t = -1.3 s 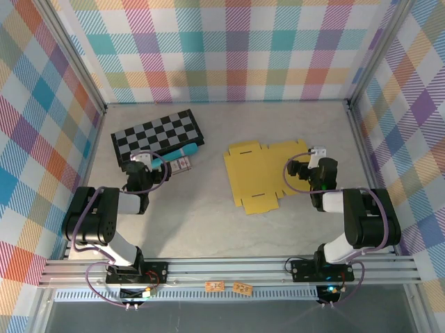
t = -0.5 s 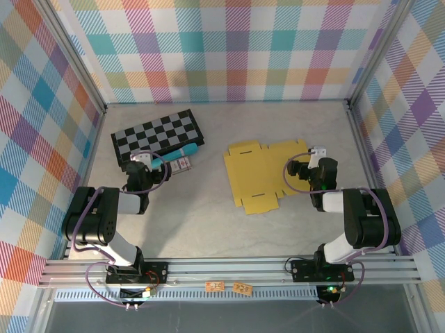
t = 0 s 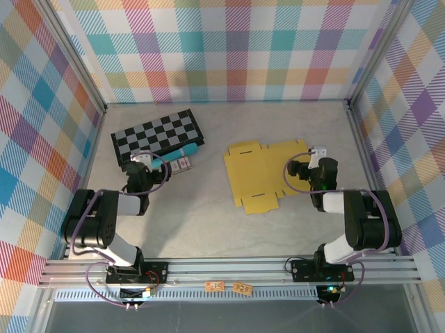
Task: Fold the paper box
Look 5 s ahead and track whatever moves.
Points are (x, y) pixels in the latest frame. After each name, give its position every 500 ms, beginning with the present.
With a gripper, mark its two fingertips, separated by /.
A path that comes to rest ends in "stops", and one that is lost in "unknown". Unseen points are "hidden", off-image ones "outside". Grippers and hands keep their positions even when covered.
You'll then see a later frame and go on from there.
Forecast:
yellow and white paper box: (270, 173) (270, 173) (270, 173) (270, 173) (270, 173) (271, 173) (273, 173) (273, 173) (274, 172) (276, 171) (274, 159)
robot's left gripper: (143, 164)/(165, 163) (145, 126)/(174, 122) (208, 152)/(219, 144) (221, 167)/(232, 160) (223, 156)/(231, 150) (223, 159)/(231, 152) (228, 159)/(233, 155) (228, 160)/(233, 155) (231, 158)/(236, 153) (234, 154)/(234, 154) (232, 146)/(232, 146)
robot's right gripper: (293, 159)/(316, 159) (330, 98)/(360, 106) (297, 127)/(311, 138) (291, 149)/(303, 160) (289, 153)/(301, 164) (289, 153)/(300, 164) (287, 159)/(299, 170) (285, 159)/(297, 169) (285, 160)/(296, 169) (285, 158)/(296, 167) (288, 147)/(299, 158)

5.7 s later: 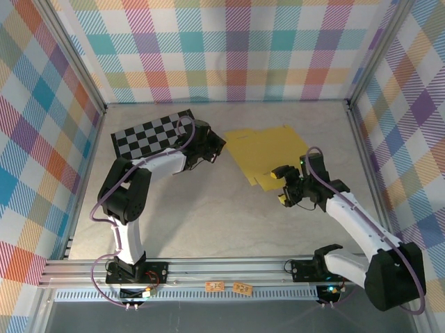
yellow and white paper box: (270, 155) (269, 150) (265, 127) (274, 123) (275, 123) (276, 123) (273, 129) (262, 161) (254, 166) stops
robot's left gripper: (225, 145)/(225, 145) (224, 143)/(224, 143) (210, 116)/(218, 105) (210, 125)/(221, 127) (229, 132)/(239, 142) (237, 135)/(243, 141) (244, 130)/(245, 130) (232, 160)/(233, 160) (226, 161)/(226, 161) (227, 158)/(228, 158) (230, 159)/(231, 160)
robot's right gripper: (273, 176)/(279, 194) (272, 173)/(273, 181) (287, 121)/(287, 121) (295, 101)/(295, 102) (296, 102)/(296, 102) (295, 102)/(295, 102) (308, 79)/(308, 103) (313, 86)/(318, 107) (258, 124)/(265, 138) (248, 127)/(254, 136) (248, 124)/(253, 132)

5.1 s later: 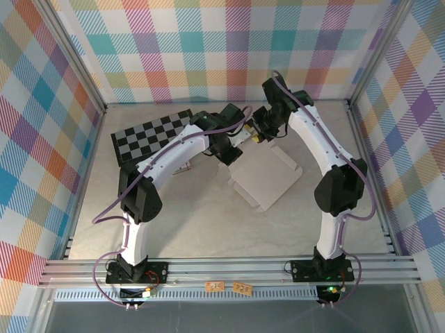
robot's left gripper: (230, 159)/(231, 160) (229, 157)/(233, 160) (214, 166)/(224, 172) (230, 161)/(230, 161) (229, 168)/(229, 168) (229, 167)/(229, 167) (228, 169)/(228, 169) (220, 157)/(231, 158) (221, 140)/(227, 132) (228, 148)/(234, 139) (230, 146)/(236, 137)
robot's right gripper: (248, 130)/(253, 137) (252, 136)/(253, 136) (263, 131)/(263, 131) (264, 130)/(265, 131) (256, 121)/(262, 135) (251, 129)/(255, 139) (250, 135)/(252, 138) stops

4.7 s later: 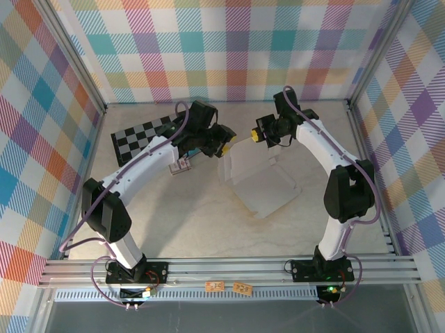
yellow and white paper box: (258, 175) (258, 175) (260, 174) (259, 176) (259, 176) (260, 176) (260, 175) (258, 173) (259, 164) stops
robot's left gripper: (229, 148)/(234, 139) (231, 147)/(237, 138) (237, 146)/(243, 138) (235, 141)/(239, 133) (225, 138)/(230, 128) (229, 145)/(235, 135) (235, 144)/(239, 136) (228, 135)/(233, 125) (206, 170)/(206, 170) (221, 160)/(222, 158) (227, 161)/(228, 158)
robot's right gripper: (253, 136)/(253, 137) (253, 136)/(253, 137) (254, 136)/(254, 136) (258, 139)/(258, 139) (257, 138)/(257, 139) (257, 138)/(257, 139) (258, 138)/(258, 138) (261, 136)/(261, 136) (272, 130)/(272, 131) stops

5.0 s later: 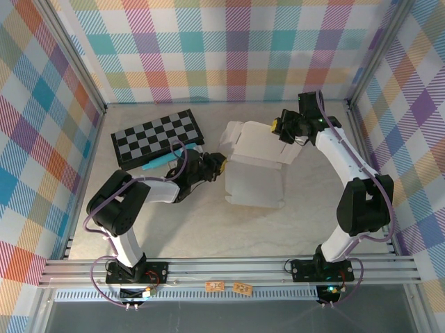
robot's left gripper: (227, 161)/(227, 158) (231, 165)/(234, 161) (225, 169)/(232, 166) (212, 174)/(226, 171) (188, 170)/(196, 166) (202, 174)/(204, 173) (210, 174)/(215, 174) (204, 177)/(209, 177) (210, 181)/(215, 182) (217, 179)/(224, 182) (220, 175)/(227, 178)
robot's right gripper: (273, 127)/(273, 127) (274, 126)/(273, 126) (270, 129)/(269, 129) (267, 132)/(267, 132) (254, 128)/(254, 129) (246, 137)/(246, 137) (246, 142)/(246, 142) stops

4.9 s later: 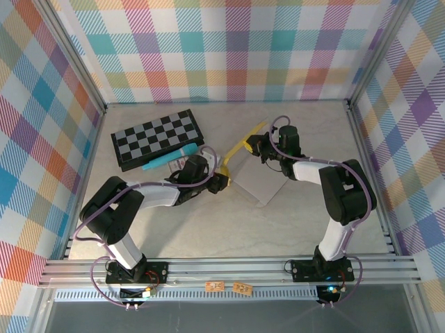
robot's left gripper: (219, 175)/(227, 178) (222, 173)/(228, 176) (224, 171)/(230, 173) (229, 167)/(234, 170) (228, 165)/(236, 168) (224, 162)/(232, 164) (222, 158)/(231, 160) (223, 153)/(227, 154) (225, 151)/(228, 151) (223, 150)/(226, 150) (222, 150)/(223, 150)

